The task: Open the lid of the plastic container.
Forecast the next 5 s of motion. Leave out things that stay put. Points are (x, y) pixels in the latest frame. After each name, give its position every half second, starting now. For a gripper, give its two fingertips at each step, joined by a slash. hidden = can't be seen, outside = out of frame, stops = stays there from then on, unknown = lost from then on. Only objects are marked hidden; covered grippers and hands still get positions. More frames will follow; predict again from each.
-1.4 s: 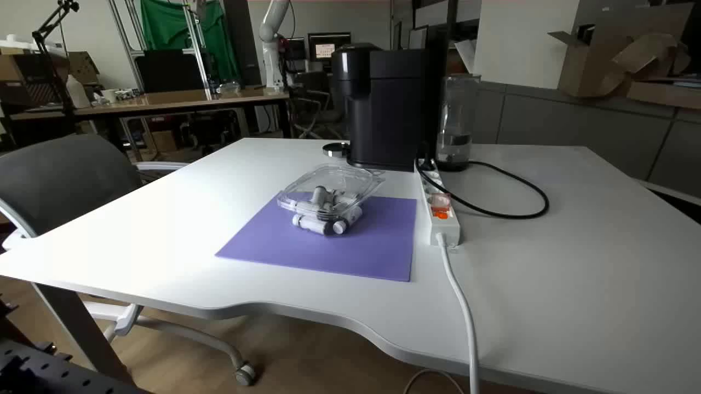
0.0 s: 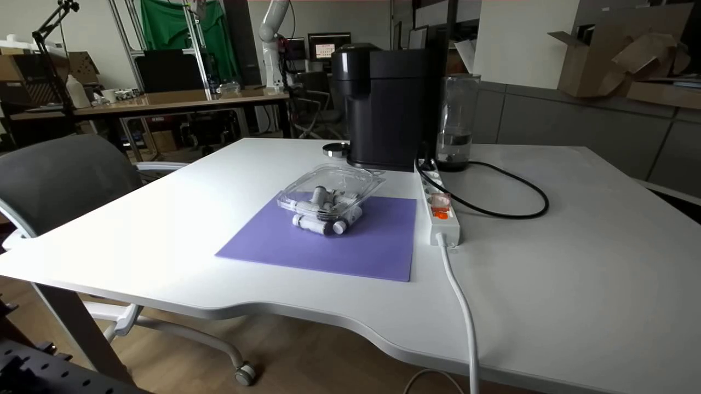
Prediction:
black two-finger gripper: outside outside outside (269, 37)/(336, 31) (297, 65)/(361, 60) (326, 93)/(387, 89) (354, 121)/(411, 118) (374, 150)/(428, 147) (365, 155)/(415, 153) (348, 159)/(394, 159) (342, 167)/(386, 168)

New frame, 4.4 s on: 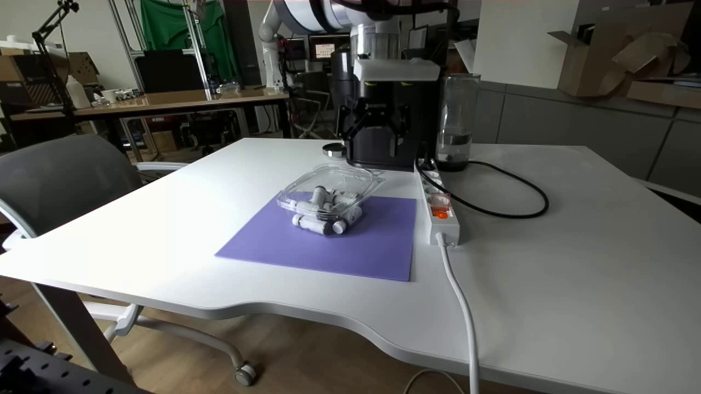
clear plastic lid: (326, 187) (326, 187) (326, 187) (326, 187) (326, 187) (322, 184) (316, 179) (307, 169) (293, 151) (282, 168) (272, 191)
black two-finger gripper: (349, 158)/(395, 158) (342, 166)/(386, 167) (343, 171)/(387, 171) (346, 172)/(390, 172) (346, 175)/(389, 176) (333, 169)/(377, 175) (319, 162)/(363, 174) (302, 148)/(347, 162) (283, 125)/(328, 138) (259, 121)/(305, 128) (234, 121)/(281, 121)

